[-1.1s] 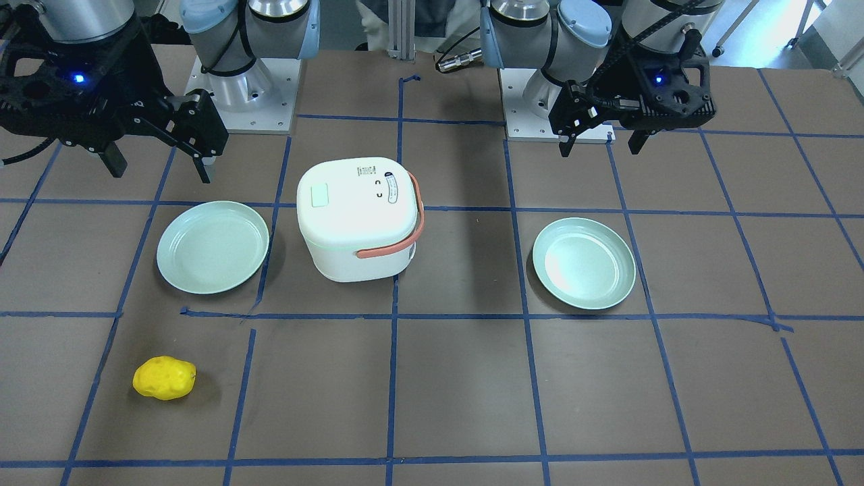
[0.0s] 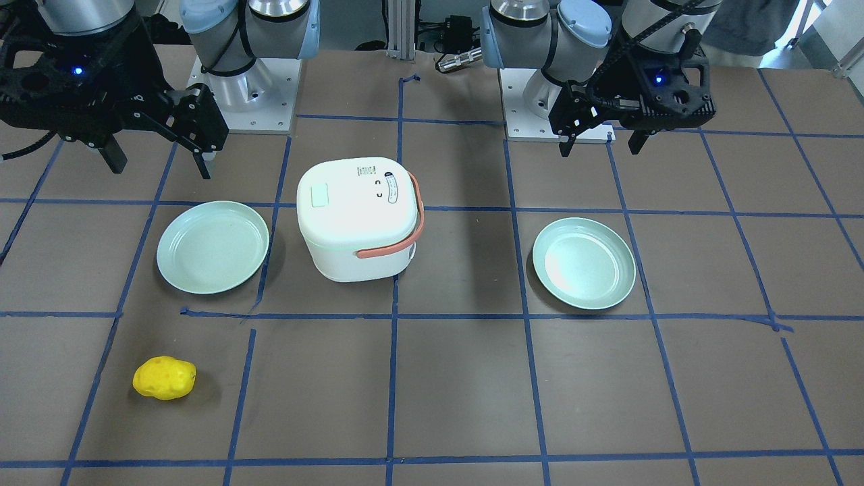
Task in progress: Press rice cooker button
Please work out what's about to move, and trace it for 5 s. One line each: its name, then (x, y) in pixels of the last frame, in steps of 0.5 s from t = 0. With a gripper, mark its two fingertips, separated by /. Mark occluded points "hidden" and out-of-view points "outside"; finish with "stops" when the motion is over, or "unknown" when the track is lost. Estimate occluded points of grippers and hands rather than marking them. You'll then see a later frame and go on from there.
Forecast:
robot's right gripper: (207, 173)/(125, 167) (208, 173)/(126, 167) (209, 173)/(127, 167) (209, 173)/(127, 167) (209, 173)/(127, 167) (225, 169)/(149, 165) (268, 165)/(258, 165) (296, 169)/(296, 169) (324, 182)/(324, 182) (319, 190)/(319, 190) (319, 193)/(319, 193)

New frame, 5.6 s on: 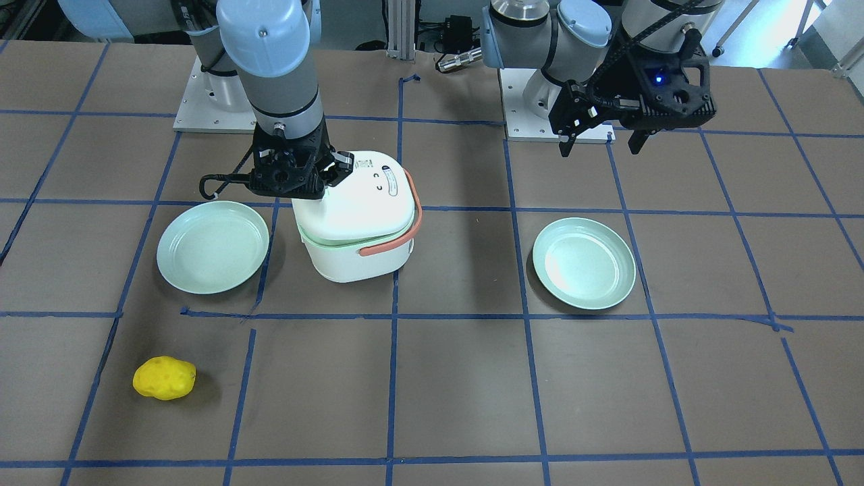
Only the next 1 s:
white rice cooker lid: (355, 196) (379, 172) (401, 150)
robot's right gripper: (318, 192)/(310, 192) (310, 152)/(252, 149) (230, 159)/(150, 155)

